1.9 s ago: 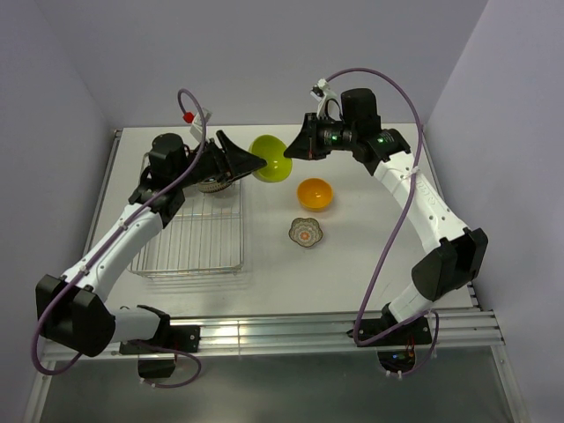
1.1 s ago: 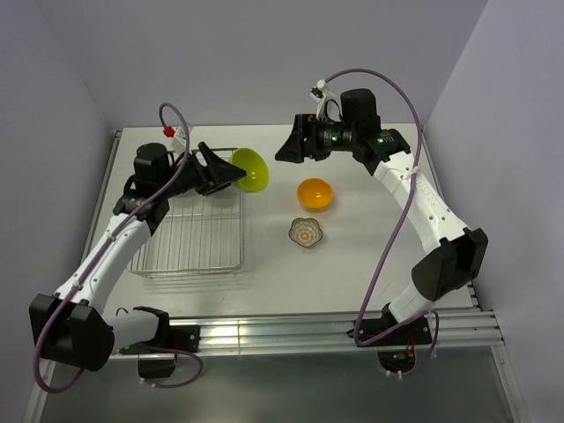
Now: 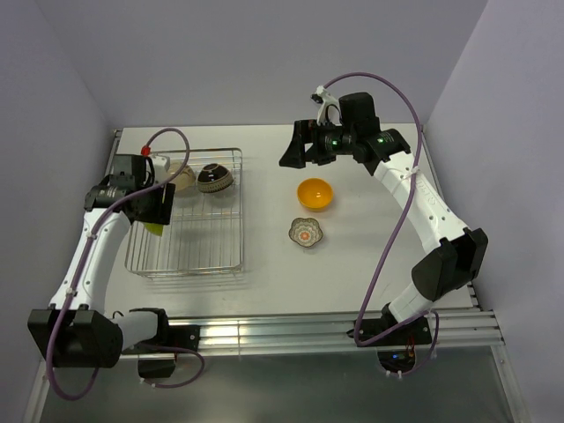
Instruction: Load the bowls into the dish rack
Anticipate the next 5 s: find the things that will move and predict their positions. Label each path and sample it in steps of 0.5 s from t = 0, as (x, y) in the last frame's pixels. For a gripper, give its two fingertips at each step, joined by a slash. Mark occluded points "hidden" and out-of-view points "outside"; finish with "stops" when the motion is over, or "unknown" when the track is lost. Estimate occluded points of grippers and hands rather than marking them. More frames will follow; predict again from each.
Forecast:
green bowl: (155, 215) (150, 227) (156, 230) (158, 231) (162, 232) (164, 233) (166, 233) stops
robot's left gripper: (143, 214)/(167, 218) (139, 223)/(162, 228) (145, 224)/(168, 230) (148, 225)/(170, 231) (149, 225)/(176, 232) (151, 226)/(180, 234) (155, 225)/(185, 233) (161, 224)/(190, 231) (179, 190)/(209, 197) (197, 189)/(223, 198) (198, 194)/(224, 202)
robot's right gripper: (280, 162)/(302, 158) (281, 162)/(302, 158) (280, 164)/(302, 161) (281, 163)/(303, 159) (281, 164)/(304, 160) (282, 164)/(304, 160) (282, 165)/(304, 161) (282, 164)/(304, 161) (309, 167)/(329, 165) (330, 189)/(344, 189) (330, 195)/(340, 195)

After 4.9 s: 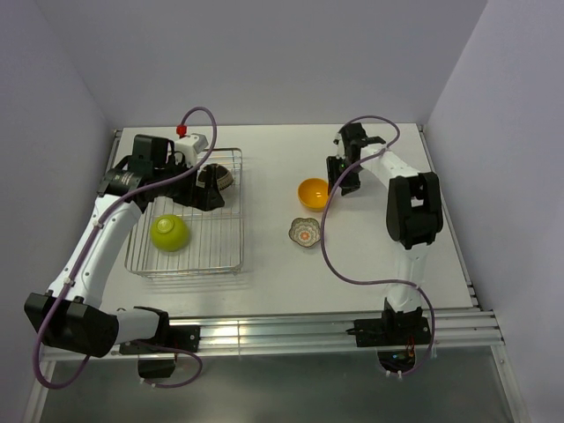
orange bowl: (316, 195) (310, 179) (304, 164) (283, 167) (272, 176) (267, 182) (264, 185) (262, 186) (261, 191) (244, 195) (213, 207)
robot's left gripper: (198, 194)/(224, 202) (199, 194)/(224, 201) (208, 179)/(230, 181) (231, 185)/(245, 180) (239, 185)/(250, 179) (241, 188)/(253, 182) (246, 197)/(255, 189) (249, 196)/(255, 190) (248, 200)/(255, 194) (234, 207)/(243, 200) (198, 206)/(216, 205)
robot's right gripper: (329, 195)/(342, 194) (331, 195)/(331, 195) (320, 169)/(321, 169) (292, 166)/(293, 166) (281, 173)/(282, 173) (273, 179)/(273, 179) (272, 180)/(273, 179) (269, 182)/(270, 182) (265, 184)/(273, 180) (261, 189)/(279, 180) (269, 185)/(288, 176)

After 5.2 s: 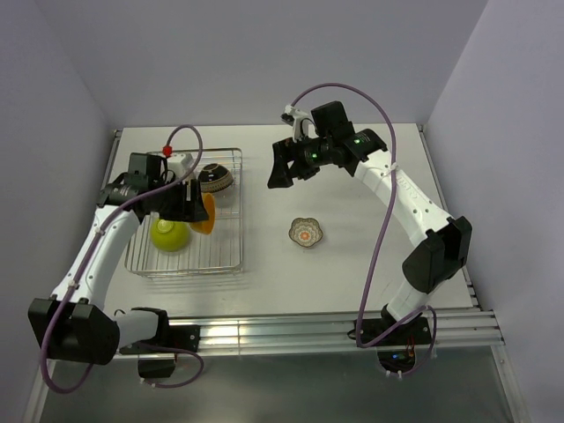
orange bowl: (201, 212) (197, 230) (196, 239) (197, 237) (202, 237) (211, 239) (219, 241) (220, 242) (221, 249) (222, 256) (222, 256)
robot's left gripper: (188, 215)/(208, 217) (186, 225)/(206, 234) (187, 234)/(206, 243) (190, 231)/(209, 240) (190, 229)/(213, 240) (199, 230)/(224, 240) (214, 215)/(215, 215) (213, 213)/(213, 213) (215, 231)/(215, 231) (212, 231)/(212, 231) (191, 220)/(191, 220)
robot's right gripper: (269, 185)/(288, 176) (270, 185)/(291, 175) (271, 184)/(292, 173) (273, 184)/(294, 174) (274, 185)/(295, 174) (276, 185)/(298, 174) (282, 181)/(301, 173) (284, 186)/(300, 179) stops

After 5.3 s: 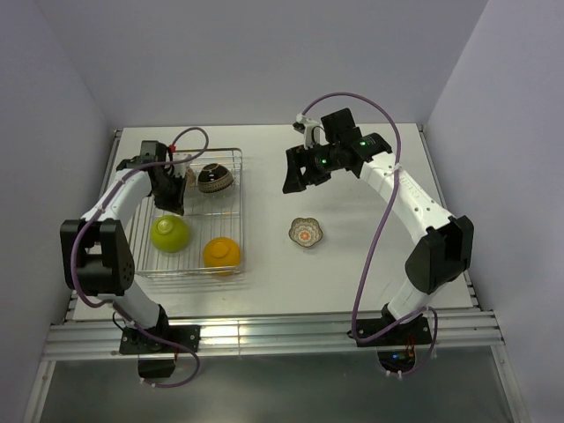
green bowl: (169, 233) (165, 243) (162, 253) (161, 257) stops
patterned flower-shaped bowl: (306, 232) (306, 232) (306, 232) (306, 232) (306, 232) (306, 232) (306, 232) (303, 228) (294, 193) (284, 183) (275, 192)
robot's left gripper: (183, 213)/(183, 213) (178, 222)/(178, 222) (170, 235)/(171, 235) (170, 238)/(172, 239) (160, 201)/(187, 207) (175, 180)/(201, 184) (179, 178)/(204, 180) (183, 187)/(206, 188) (213, 176)/(231, 178) (240, 188)/(255, 188) (252, 198)/(263, 196)
robot's right gripper: (284, 190)/(301, 183) (285, 189)/(302, 183) (286, 192)/(304, 185) (294, 192)/(313, 183) (306, 199)/(325, 190) (318, 228)/(335, 221) (316, 232)/(326, 229) (317, 235)/(317, 235) (300, 185)/(300, 185) (288, 183)/(288, 183) (280, 190)/(280, 190)

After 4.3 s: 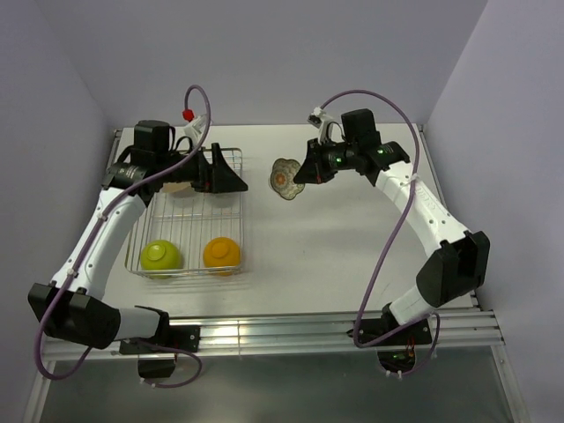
patterned flower-shaped bowl: (287, 179) (279, 188) (271, 197) (271, 198) (271, 199) (253, 200) (224, 201) (191, 206) (177, 216) (176, 222) (177, 225)
robot's left gripper: (232, 185)/(247, 186) (248, 197)/(261, 195) (255, 198)/(263, 195) (257, 202)/(264, 198) (259, 202)/(263, 199) (249, 208)/(253, 204) (215, 207)/(225, 202) (181, 209)/(195, 208) (171, 218)/(186, 219) (170, 222)/(185, 223) (171, 223)/(186, 225)
robot's right gripper: (295, 179)/(295, 179) (284, 187)/(284, 187) (278, 192)/(278, 192) (278, 193)/(278, 193) (278, 195)/(278, 195) (272, 202)/(281, 192) (271, 202)/(286, 188) (272, 201)/(290, 186) stops

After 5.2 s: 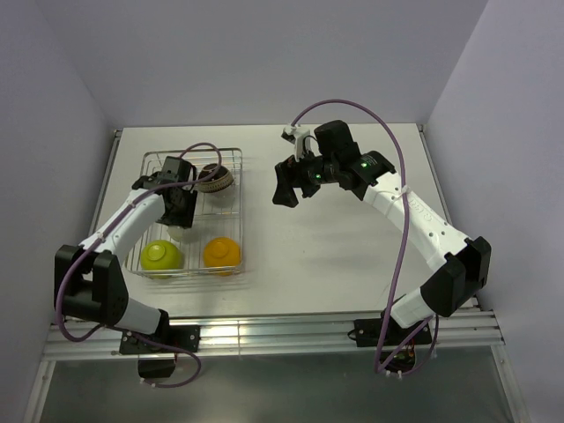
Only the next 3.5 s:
patterned flower-shaped bowl: (177, 226) (178, 226) (179, 223) (184, 222) (188, 225) (198, 230) (202, 230) (203, 230)
robot's left gripper: (171, 224)/(185, 226) (173, 225)/(187, 228) (174, 222)/(189, 225) (179, 219)/(194, 222) (183, 223)/(197, 226) (186, 222)/(210, 227) (190, 222)/(211, 226) (202, 198)/(224, 204)
robot's right gripper: (274, 200)/(292, 185) (273, 201)/(292, 186) (273, 201)/(292, 186) (273, 201)/(291, 186) (274, 201)/(292, 186) (274, 201)/(293, 186) (274, 203)/(293, 188) (293, 188)/(312, 178)

